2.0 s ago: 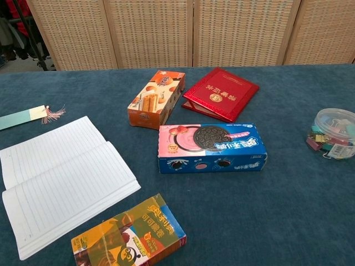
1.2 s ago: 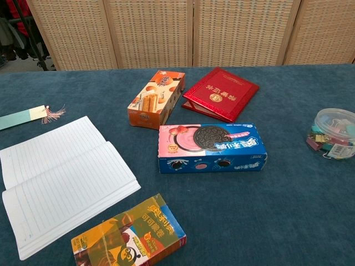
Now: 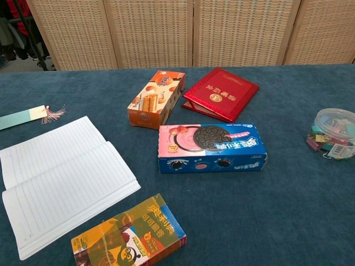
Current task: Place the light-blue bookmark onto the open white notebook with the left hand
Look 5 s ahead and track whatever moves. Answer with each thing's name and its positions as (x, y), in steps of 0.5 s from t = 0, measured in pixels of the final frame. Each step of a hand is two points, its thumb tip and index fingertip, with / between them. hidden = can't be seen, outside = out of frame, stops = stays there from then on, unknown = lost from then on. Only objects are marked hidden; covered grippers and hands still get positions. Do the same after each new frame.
light-blue bookmark with pink tassel: (17, 119) (17, 118) (17, 118) (18, 113) (20, 101) (22, 101) (23, 114) (29, 117) (36, 129) (42, 137) (45, 141)
left robot hand: outside outside outside outside outside outside outside (2, 133)/(7, 115) (13, 144)/(18, 125) (20, 153)/(26, 132) (23, 157)/(31, 136)

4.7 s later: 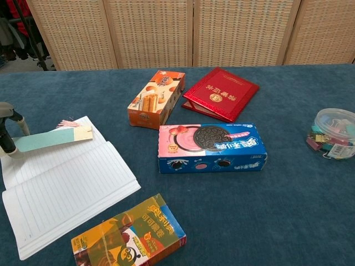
light-blue bookmark with pink tassel: (44, 140) (47, 142) (52, 146) (55, 150) stops
left robot hand: (22, 156)/(28, 135) (24, 157)/(32, 137) (34, 163)/(39, 141) (37, 168)/(39, 143) (28, 152)/(37, 122) (0, 104)/(36, 76) (0, 150)/(38, 120) (0, 169)/(26, 139) (0, 176)/(19, 146) (0, 181)/(23, 151) (0, 185)/(23, 155)

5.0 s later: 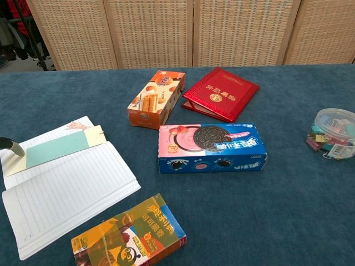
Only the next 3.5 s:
light-blue bookmark with pink tassel: (55, 150) (56, 150) (58, 152) (61, 154) (59, 155) stops
left robot hand: (0, 185)/(23, 155) (0, 187)/(23, 157) (0, 190)/(25, 160) (0, 195)/(28, 165) (0, 197)/(24, 167) (0, 197)/(20, 167) (0, 147)/(29, 117) outside

